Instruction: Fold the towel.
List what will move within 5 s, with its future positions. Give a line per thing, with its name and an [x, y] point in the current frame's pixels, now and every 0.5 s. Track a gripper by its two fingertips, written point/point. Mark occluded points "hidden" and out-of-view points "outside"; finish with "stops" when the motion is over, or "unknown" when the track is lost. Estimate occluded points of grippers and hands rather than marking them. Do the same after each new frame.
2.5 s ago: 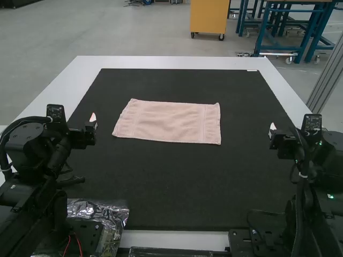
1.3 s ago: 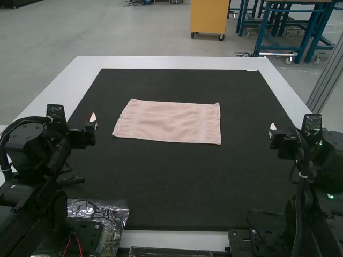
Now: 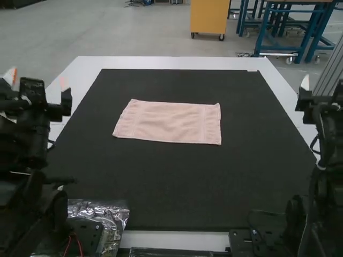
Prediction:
robot's left gripper: [19, 76]/[63, 81] [66, 63]/[97, 65] [92, 98]/[113, 94] [103, 101]/[122, 100] [107, 105]/[126, 105] [111, 108]/[129, 110] [113, 109]/[130, 110] [127, 110]/[127, 110] [127, 103]/[127, 103] [121, 102]/[121, 102] [117, 110]/[117, 110]
robot's right gripper: [306, 79]/outside [279, 54]/[308, 56] [242, 98]/[263, 100] [216, 107]/[235, 106] [211, 111]/[229, 109] [208, 114]/[225, 112] [208, 113]/[225, 110] [218, 112]/[218, 112] [218, 100]/[218, 100] [221, 104]/[221, 104] [222, 111]/[222, 111]

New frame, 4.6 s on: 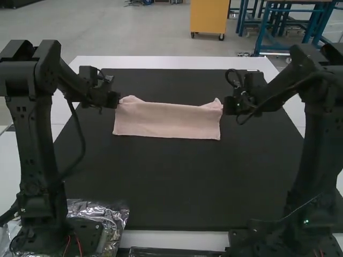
pink towel: [168, 119] [167, 124] [166, 127] [166, 128] [166, 128] [166, 128] [183, 128] [194, 128] [181, 126] [171, 126] [167, 125]
robot's left gripper: [120, 102]/[120, 102] [116, 113]/[116, 113] [111, 126]/[116, 126] [99, 119]/[117, 119] [99, 114]/[117, 112] [97, 108]/[116, 107] [98, 108]/[116, 107] [100, 106]/[119, 105] [93, 96]/[114, 96] [92, 102]/[113, 102] [92, 103]/[113, 103]
robot's right gripper: [221, 104]/[221, 104] [221, 115]/[221, 115] [219, 124]/[224, 124] [214, 124]/[231, 123] [207, 124]/[224, 123] [214, 127]/[214, 127] [234, 127]/[234, 127] [237, 115]/[237, 115] [190, 109]/[190, 109] [165, 116]/[165, 116] [150, 115]/[153, 114]

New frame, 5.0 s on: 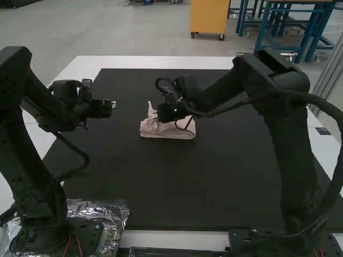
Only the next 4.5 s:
robot's left gripper: [92, 103]/[113, 103] [90, 102]/[112, 102] [75, 97]/[100, 97] [75, 91]/[101, 91] [68, 75]/[96, 76] [63, 40]/[96, 42] [26, 10]/[70, 15] outside/[21, 20] [40, 83]/[79, 86] [57, 114]/[90, 117]
robot's right gripper: [150, 115]/[153, 114] [154, 83]/[154, 83] [160, 106]/[160, 106] [159, 117]/[159, 117] [157, 119]/[157, 119] [169, 32]/[186, 31] outside outside [280, 88]/[318, 86] [277, 122]/[310, 122]

